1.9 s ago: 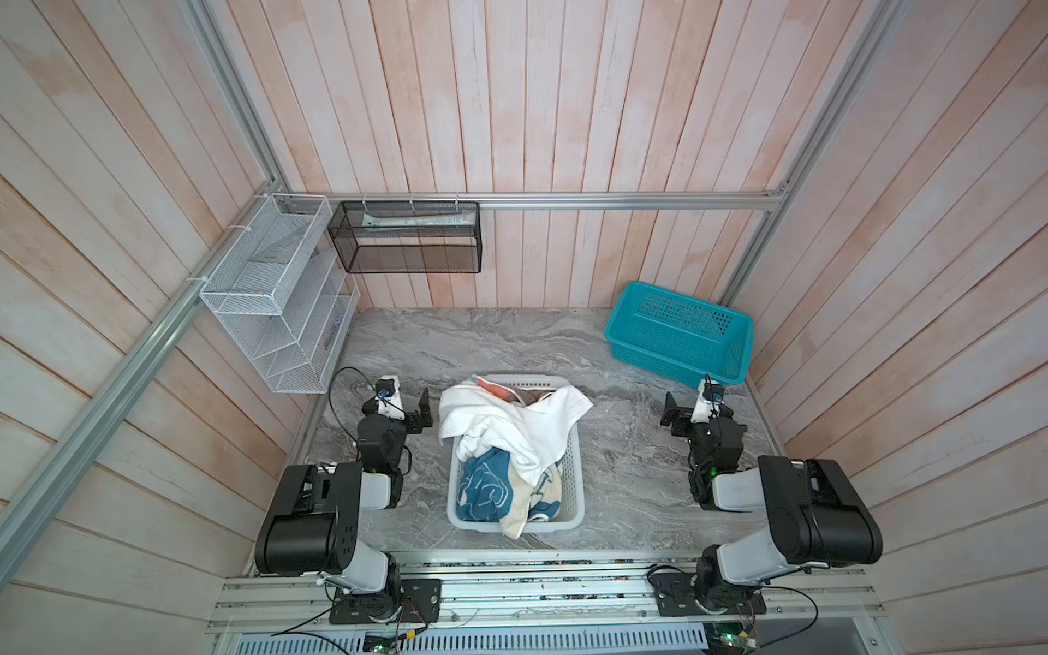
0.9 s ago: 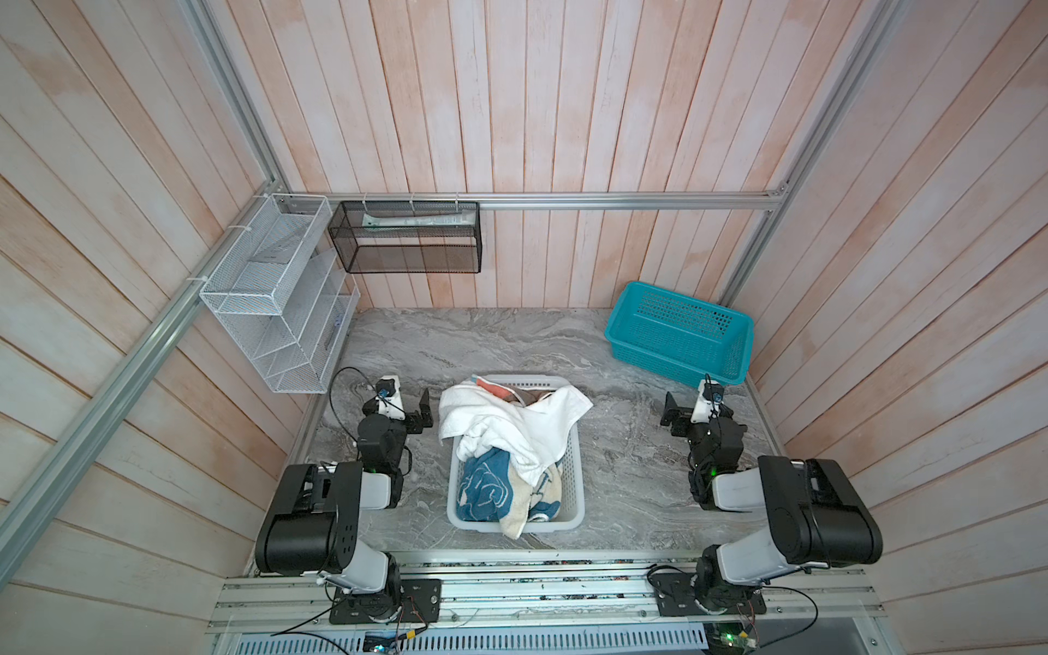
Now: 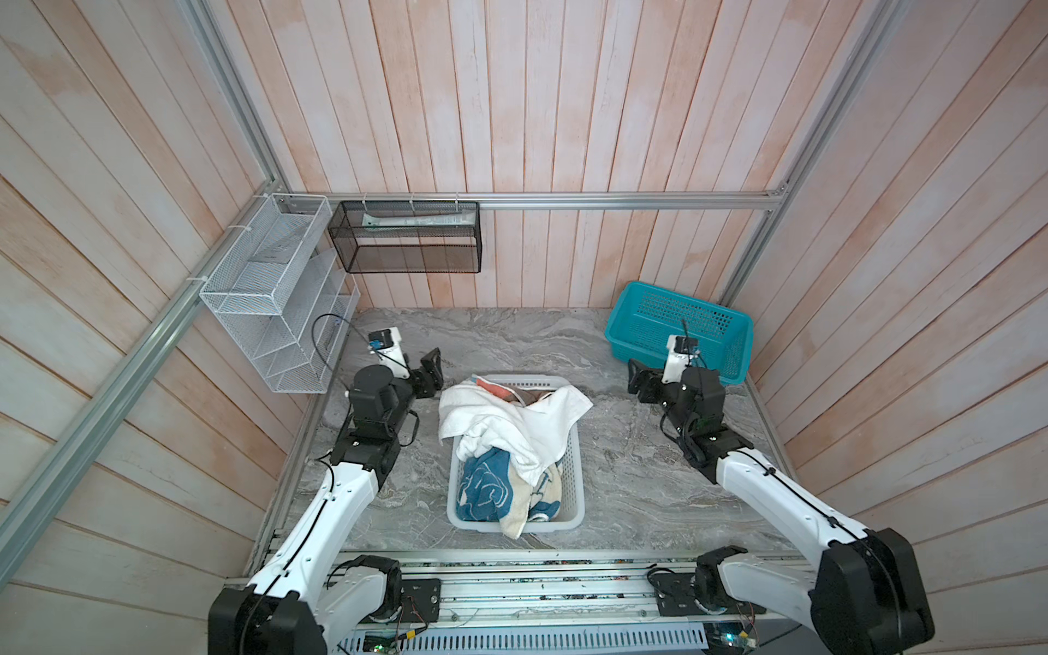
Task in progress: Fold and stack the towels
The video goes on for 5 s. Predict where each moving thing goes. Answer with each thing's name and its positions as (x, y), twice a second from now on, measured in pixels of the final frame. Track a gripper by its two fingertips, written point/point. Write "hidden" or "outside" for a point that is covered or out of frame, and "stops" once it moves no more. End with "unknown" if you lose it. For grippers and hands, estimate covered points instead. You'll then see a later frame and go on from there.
white towel: (513, 426) (480, 391) (449, 362) (428, 353) (426, 352) (443, 319) (565, 352) (570, 418) stops
white laundry basket: (516, 455) (478, 421) (443, 390) (422, 377) stops
robot's left gripper: (409, 356)/(439, 352) (513, 472)/(540, 475) (436, 395)/(458, 392) (415, 353)/(443, 351) (414, 372)/(415, 372) (424, 274)/(425, 274) (534, 253)/(535, 253) (521, 356)/(540, 357) (605, 484)/(622, 507) (608, 480)/(624, 502) (599, 469)/(599, 469)
robot's right gripper: (631, 361)/(662, 363) (551, 447)/(568, 445) (482, 393)/(499, 390) (485, 369)/(505, 365) (508, 397)/(528, 392) (517, 381)/(537, 377) (590, 349)/(613, 349) (620, 429)/(643, 434) (650, 445)/(671, 458) (650, 444)/(670, 458) (644, 451)/(663, 463)

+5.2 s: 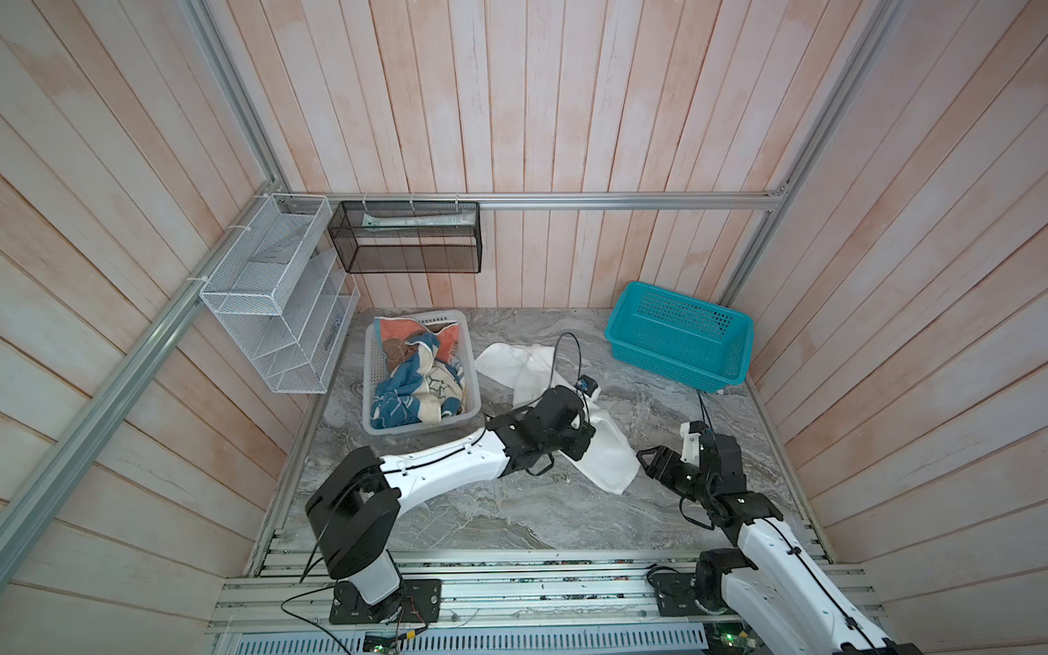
white towel: (567, 411) (563, 413) (557, 411) (573, 350) (596, 324) (564, 378) (553, 409) (551, 425) (549, 444) (537, 440) (547, 443)
robot's left gripper: (589, 429)/(589, 429) (567, 412)/(567, 412) (544, 380)/(545, 380) (534, 306)/(534, 306) (514, 227)/(514, 227) (469, 225)/(469, 225) (484, 299)/(484, 299) (498, 355)/(498, 355) (499, 428)/(499, 428) (479, 421)/(480, 421) (501, 443)/(501, 443)
robot's right gripper: (639, 454)/(657, 466) (606, 470)/(625, 478) (595, 459)/(598, 460) (652, 339)/(653, 339) (737, 209)/(738, 209) (638, 214)/(638, 214) (599, 302)/(600, 301) (601, 353)/(602, 353) (601, 443)/(601, 443) (584, 437)/(585, 437) (603, 434)/(603, 434)

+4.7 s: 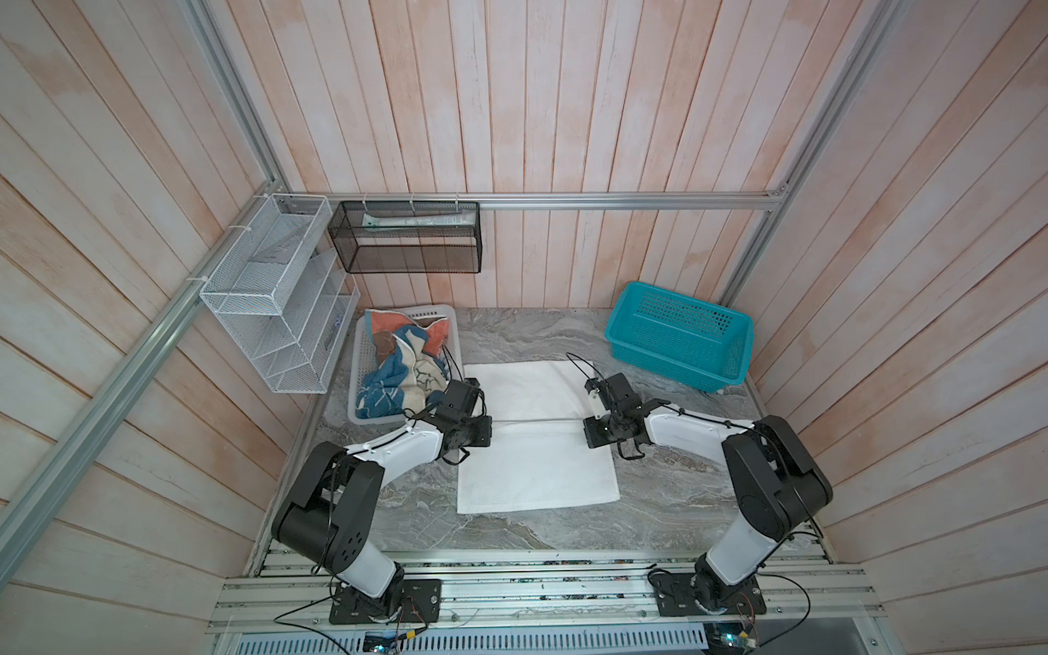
white towel: (537, 439) (553, 445) (552, 455) (548, 450) (544, 436) stops
robot's left gripper: (484, 431)/(484, 431) (502, 439)/(502, 439) (501, 418)/(502, 418) (498, 474)/(498, 474) (492, 416)/(492, 416) (475, 475)/(489, 474) (468, 481)/(483, 475) (476, 479)/(488, 470) (479, 478)/(492, 468) (484, 466)/(484, 466) (482, 460)/(482, 460)
robot's right gripper: (590, 433)/(590, 433) (609, 432)/(610, 432) (618, 412)/(618, 412) (609, 469)/(610, 469) (600, 420)/(600, 420) (603, 465)/(615, 465) (614, 456)/(631, 461) (612, 466)/(628, 472) (610, 467)/(620, 471) (616, 462)/(616, 462) (623, 450)/(623, 450)

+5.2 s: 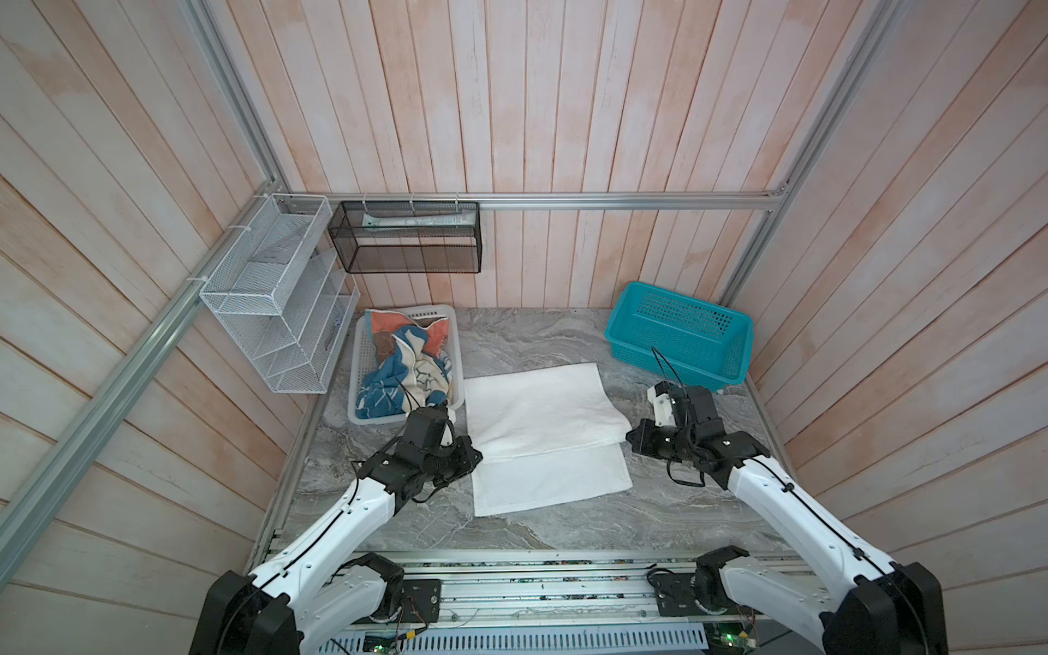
white towel: (544, 439) (540, 449) (547, 442) (544, 452) (542, 455) (543, 455) (549, 458) (559, 464) stops
robot's left gripper: (481, 458)/(481, 457) (486, 502)/(486, 502) (487, 469)/(488, 469) (482, 511)/(482, 511) (477, 520)/(486, 516) (480, 504)/(490, 501) (504, 518)/(514, 516) (506, 436)/(523, 434) (481, 403)/(501, 400) (476, 400)/(495, 397) (488, 403)/(491, 403)
robot's right gripper: (628, 437)/(628, 437) (626, 484)/(627, 484) (632, 454)/(633, 455) (634, 491)/(634, 491) (626, 492)/(634, 496) (615, 466)/(623, 469) (619, 497)/(622, 498) (631, 426)/(648, 433) (614, 397)/(629, 402) (607, 396)/(618, 398) (608, 392)/(610, 393)

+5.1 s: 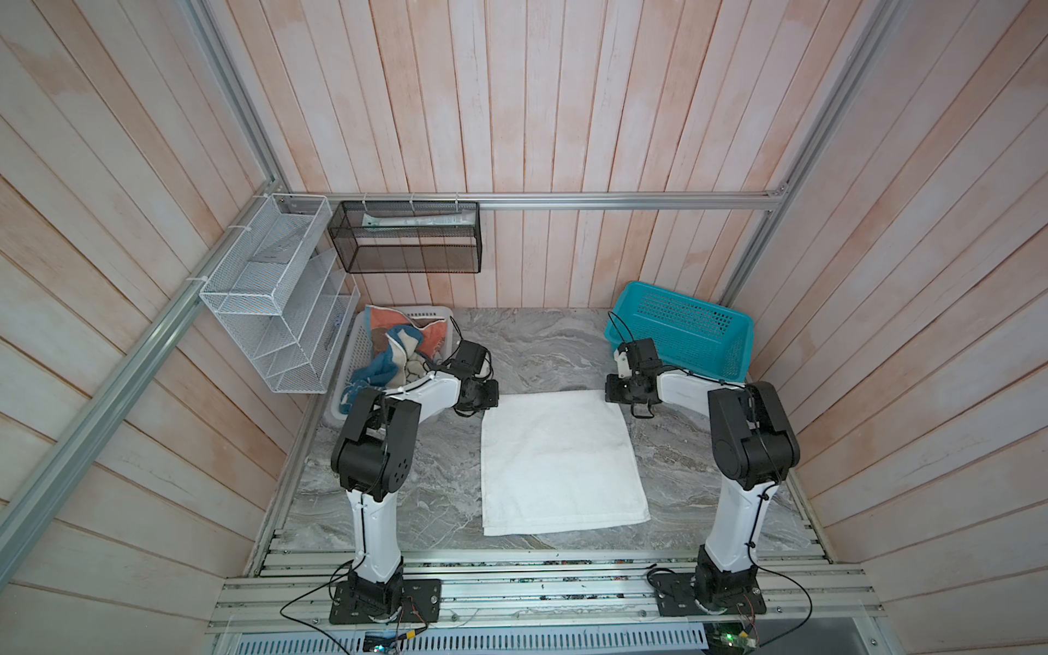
white towel: (562, 463) (553, 442) (553, 421) (553, 441) (553, 449) stops
robot's left gripper: (491, 401)/(491, 401) (495, 373)/(495, 373) (495, 358)/(495, 358) (492, 410)/(492, 410) (476, 442)/(487, 442) (466, 464)/(481, 459) (474, 471)/(490, 463) (487, 458)/(487, 457) (480, 452)/(480, 452) (455, 479)/(473, 471) (472, 472)/(489, 465)
robot's right gripper: (608, 393)/(609, 393) (618, 379)/(619, 379) (623, 361)/(624, 361) (625, 413)/(626, 413) (623, 440)/(632, 441) (627, 455)/(642, 462) (623, 460)/(631, 463) (624, 461)/(625, 461) (631, 445)/(631, 445) (629, 469)/(646, 477) (624, 464)/(638, 470)

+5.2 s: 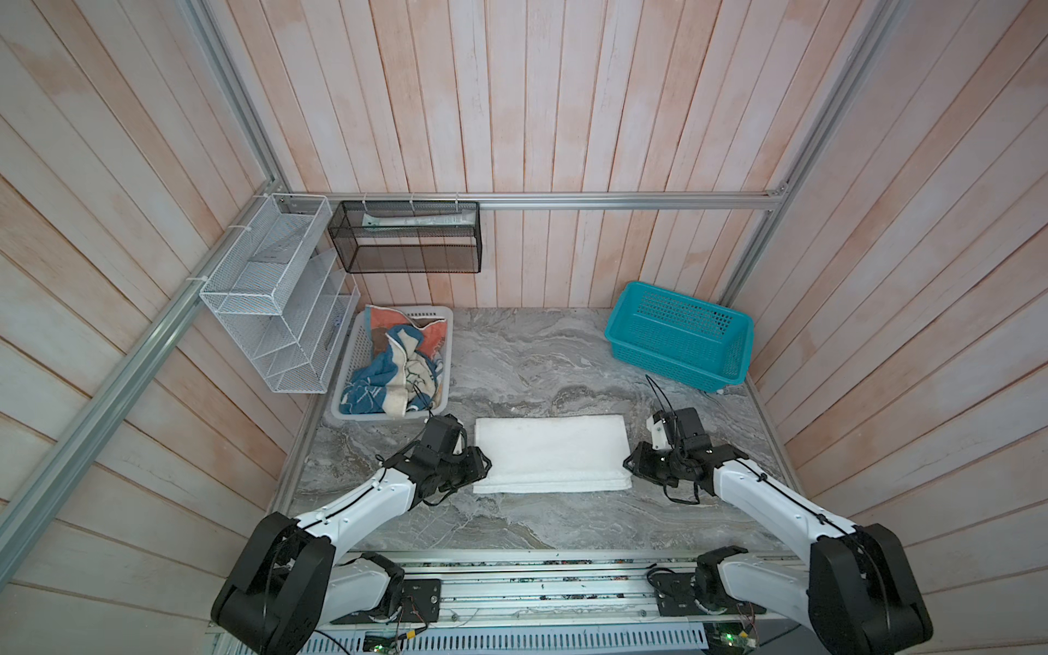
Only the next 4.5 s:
white towel: (552, 455) (553, 455) (552, 459) (552, 460) (549, 456) (567, 400) (585, 346) (583, 363) (575, 413) (586, 414)
teal plastic basket: (680, 336) (680, 336) (680, 336) (680, 336) (680, 336) (680, 336) (680, 336) (676, 346) (659, 376) (660, 388)
robot's left gripper: (474, 471)/(490, 465) (481, 472)/(481, 472) (464, 490)/(476, 486) (511, 466)/(528, 465) (568, 471)/(583, 471) (533, 428)/(547, 425) (521, 430)/(535, 427) (518, 437)/(531, 433) (527, 434)/(541, 431) (521, 428)/(535, 425)
robot's right gripper: (625, 464)/(634, 468) (629, 466)/(630, 466) (631, 486)/(641, 492) (616, 481)/(639, 494) (619, 475)/(619, 475) (590, 344)/(591, 344) (616, 308)/(617, 308) (614, 366)/(615, 366) (619, 418)/(621, 418) (623, 344)/(624, 344)

